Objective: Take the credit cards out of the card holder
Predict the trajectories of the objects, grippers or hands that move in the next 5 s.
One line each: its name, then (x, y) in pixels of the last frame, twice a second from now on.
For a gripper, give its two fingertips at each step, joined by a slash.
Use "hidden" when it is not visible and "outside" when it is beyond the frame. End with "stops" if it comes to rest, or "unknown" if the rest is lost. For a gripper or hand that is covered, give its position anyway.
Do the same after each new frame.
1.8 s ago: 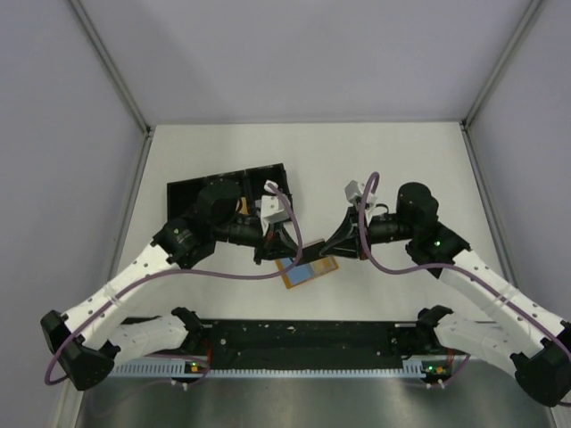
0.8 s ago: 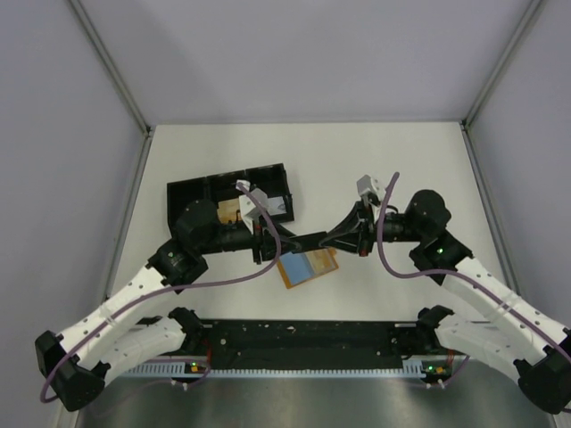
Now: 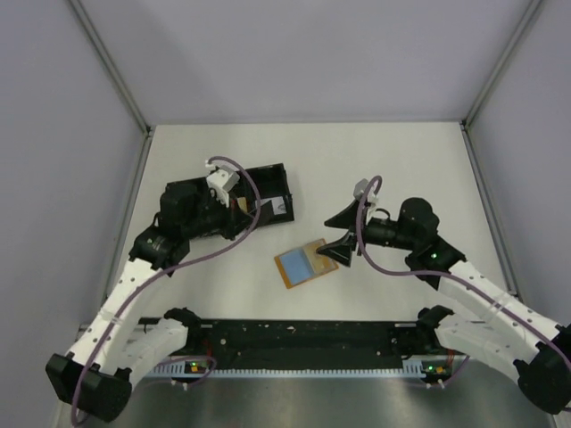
black credit card: (239, 220) hidden (185, 207) (190, 212) (191, 215) (192, 218) hidden (193, 219) stops
robot's left gripper: (255, 218)/(255, 218) (191, 212)/(191, 212) (187, 206)/(187, 206) (197, 209)/(197, 209) (189, 211)/(194, 210) (173, 190)/(187, 189) (244, 217)/(261, 219) (294, 249)/(307, 248) (302, 249)/(312, 246) (305, 259)/(314, 256) (306, 260)/(315, 256)
robot's right gripper: (316, 249)/(324, 224) (318, 252)/(328, 229) (318, 250)/(329, 227) (318, 251)/(330, 228) (318, 251)/(330, 228) (318, 250)/(330, 227) (316, 252)/(330, 233) (318, 254)/(330, 246) (324, 255)/(328, 253) (326, 258)/(330, 257) (325, 261)/(326, 261)

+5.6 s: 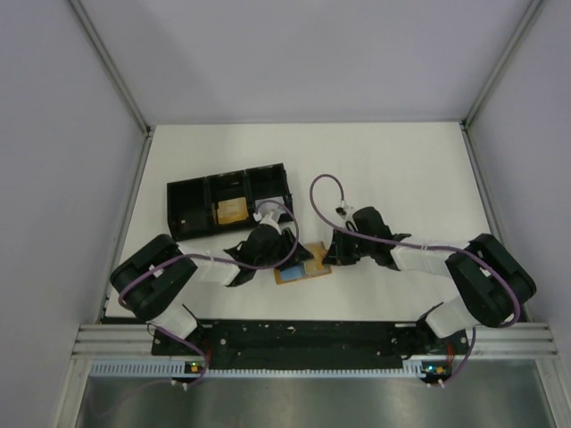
gold credit card: (315, 259) (315, 260) (315, 260) (316, 260) (315, 262) (312, 264) (308, 265) (300, 268) (296, 268) stops
robot's left gripper: (304, 260)/(313, 255) (305, 261)/(307, 260) (306, 261)/(306, 261) (307, 261)/(307, 261) (308, 261)/(308, 261) (303, 265)/(303, 265) (298, 267)/(298, 267) (291, 269)/(291, 269) (289, 271)/(289, 271) (284, 272)/(284, 272) (288, 266)/(288, 266)
robot's right gripper: (323, 262)/(323, 262) (323, 263)/(324, 263) (323, 261)/(325, 261) (318, 252)/(324, 252) (317, 251)/(321, 251) (321, 255)/(321, 255) (322, 255)/(322, 255) (321, 253)/(324, 253) (310, 258)/(313, 258) (318, 253)/(322, 254) (312, 253)/(319, 250)

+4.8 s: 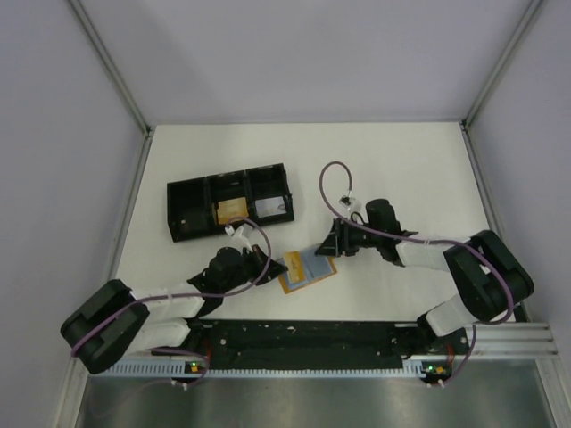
gold credit card: (294, 267) (296, 268) (301, 270) (304, 270) (306, 262) (307, 251) (302, 235) (292, 223) (262, 211) (232, 203) (231, 206)
robot's left gripper: (287, 267)/(287, 267) (290, 267)/(290, 267) (295, 268)/(295, 268) (298, 266)/(298, 266) (283, 248)/(294, 251) (272, 230)/(286, 240) (289, 236)/(297, 245) (296, 240)/(296, 240) (257, 217)/(257, 217) (221, 209)/(221, 209) (231, 213)/(231, 213)
robot's right gripper: (315, 252)/(323, 251) (304, 250)/(309, 243) (297, 256)/(297, 246) (296, 263)/(296, 262) (299, 258)/(299, 258) (303, 235)/(303, 235) (308, 220)/(308, 220) (310, 217)/(310, 217) (322, 221)/(330, 210) (330, 224)/(348, 213) (332, 226)/(351, 215)

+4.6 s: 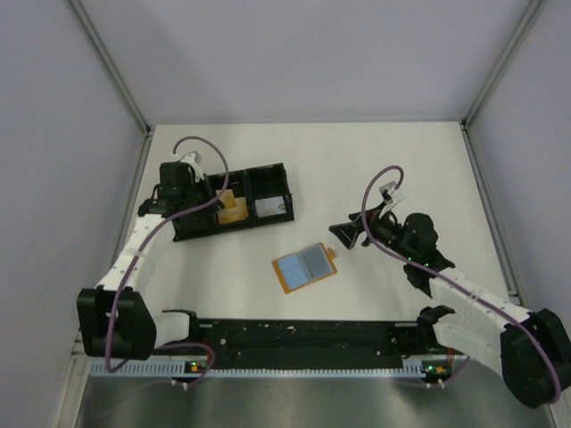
robot's left gripper: (223, 206)/(223, 206) (233, 211)/(233, 211) (224, 210)/(236, 205) (228, 201)/(248, 198) (282, 254)/(298, 255) (294, 257)/(308, 257) (294, 257)/(307, 256) (286, 264)/(300, 263) (287, 268)/(293, 268) stops
robot's right gripper: (331, 226)/(349, 215) (332, 226)/(351, 215) (333, 226)/(352, 215) (332, 227)/(352, 218) (318, 253)/(337, 243) (317, 257)/(336, 251) (321, 255)/(335, 253) (318, 256)/(329, 254) (321, 266)/(330, 266) (322, 266)/(332, 266) (325, 268)/(327, 268)

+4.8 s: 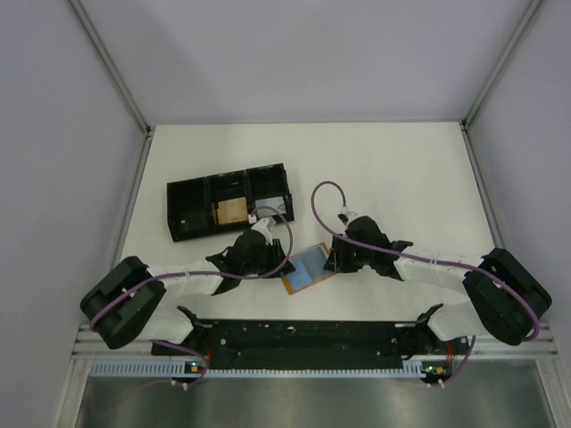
robot's left gripper: (288, 269)/(294, 268) (289, 269)/(295, 269) (279, 258)/(284, 257) (273, 252)/(278, 251) (279, 262)/(284, 261) (287, 273)/(291, 272) (288, 273)/(292, 273) (289, 274)/(293, 273) (283, 273)/(287, 273) (289, 278)/(291, 278) (290, 279)/(292, 279)
robot's right gripper: (325, 268)/(329, 267) (317, 268)/(318, 268) (295, 277)/(302, 275) (284, 292)/(297, 285) (292, 275)/(305, 268) (315, 275)/(328, 272) (317, 276)/(329, 273) (317, 277)/(324, 276) (317, 277)/(328, 275) (317, 276)/(323, 276) (306, 272)/(309, 272)

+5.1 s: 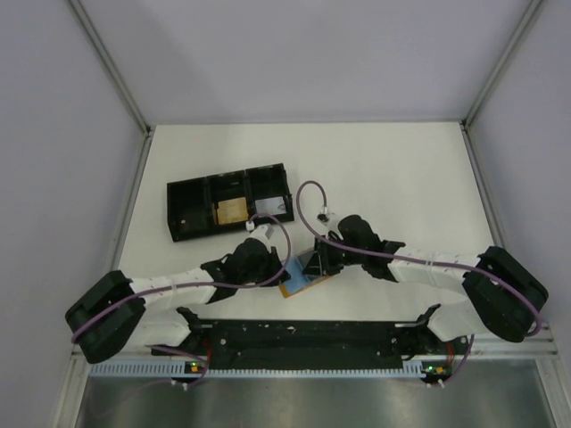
dark grey credit card: (310, 265) (294, 272) (294, 273) (296, 272) (298, 272) (299, 271) (299, 271) (300, 272) (300, 272) (306, 269) (307, 269)
robot's left gripper: (287, 276)/(289, 276) (277, 265)/(279, 265) (284, 271)/(284, 271) (286, 273)/(286, 273) (286, 273)/(286, 273) (284, 262)/(285, 262) (286, 261)/(288, 260) stops
robot's right gripper: (302, 272)/(305, 272) (294, 276)/(300, 274) (301, 268)/(306, 267) (299, 268)/(301, 268) (304, 266)/(304, 266) (304, 266)/(304, 266) (303, 265)/(303, 265) (305, 266)/(306, 267) (307, 267)/(307, 267) (314, 264)/(314, 264) (316, 265)/(316, 265)

